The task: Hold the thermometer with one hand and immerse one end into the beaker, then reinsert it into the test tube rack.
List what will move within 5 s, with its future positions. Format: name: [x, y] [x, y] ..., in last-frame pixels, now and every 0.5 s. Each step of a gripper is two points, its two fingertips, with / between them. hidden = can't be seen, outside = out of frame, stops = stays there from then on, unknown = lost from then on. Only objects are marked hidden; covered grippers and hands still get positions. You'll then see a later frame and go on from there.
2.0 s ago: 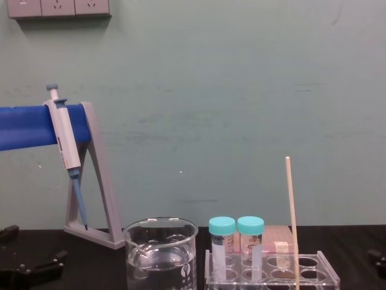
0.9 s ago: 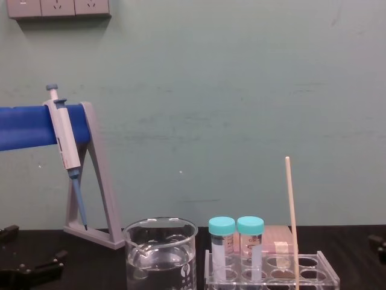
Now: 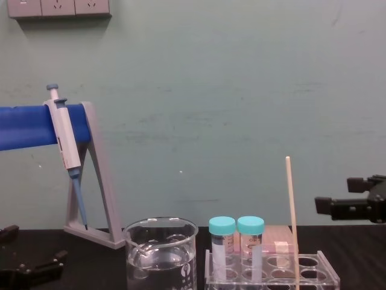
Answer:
thin wooden stick (thermometer): [294, 231] [294, 231] [294, 231] [294, 231] [294, 231] [299, 228] [306, 181] [265, 91] [186, 108] [154, 182] [154, 213]
right gripper: [318, 205]/[350, 185] [294, 198]/[326, 187] [277, 200]/[308, 189] [274, 199]/[294, 191] [274, 197]/[282, 194] [279, 194]/[284, 193] [288, 147]/[293, 145] [250, 53]/[256, 52] [169, 68]/[174, 67] [135, 145]/[141, 143] [134, 174]/[140, 172]

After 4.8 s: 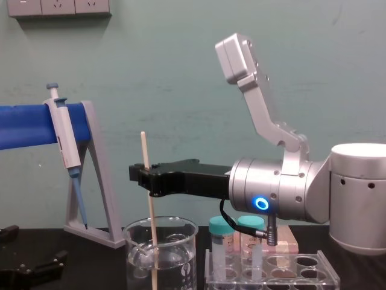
thin wooden stick (thermometer): [151, 212] [157, 214] [161, 216] stops
right gripper: [132, 173]/[138, 171] [138, 175]/[143, 174] [141, 177]/[147, 175] stops

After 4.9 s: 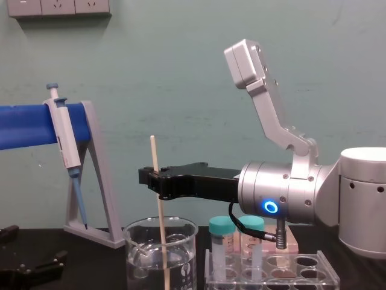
thin wooden stick (thermometer): [161, 216] [161, 216] [161, 216] [161, 216] [161, 216] [161, 216] [161, 216] [161, 216] [161, 216] [161, 216] [161, 190]
right gripper: [141, 176]/[147, 175] [141, 176]/[147, 175] [141, 176]/[147, 175] [141, 176]/[147, 175] [141, 176]/[147, 175] [141, 176]/[147, 175] [141, 176]/[147, 175] [141, 176]/[147, 175] [141, 176]/[147, 175] [141, 176]/[147, 175] [142, 152]/[147, 151]

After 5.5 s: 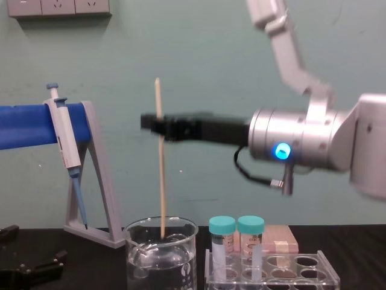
thin wooden stick (thermometer): [162, 158] [213, 73] [286, 110] [300, 144] [300, 176] [297, 181] [299, 193] [299, 204] [295, 213] [296, 222] [292, 229]
right gripper: [143, 122]/[148, 121] [197, 34]/[203, 34] [267, 74]/[273, 74] [281, 107]/[286, 107] [282, 138]/[286, 138] [278, 144]/[283, 143] [280, 157]/[285, 156] [280, 168]/[285, 167] [276, 176]/[281, 175] [277, 187]/[283, 185] [275, 196]/[286, 193]

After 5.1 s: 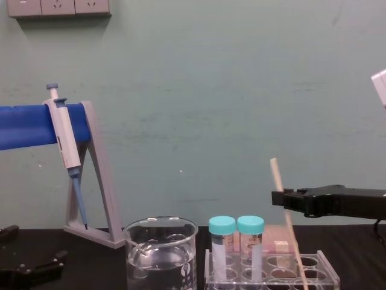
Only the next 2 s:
thin wooden stick (thermometer): [291, 230] [290, 238] stops
right gripper: [274, 198]/[286, 195] [268, 198]/[289, 191] [310, 183]/[351, 173] [324, 228]/[368, 213] [326, 239]/[369, 223]

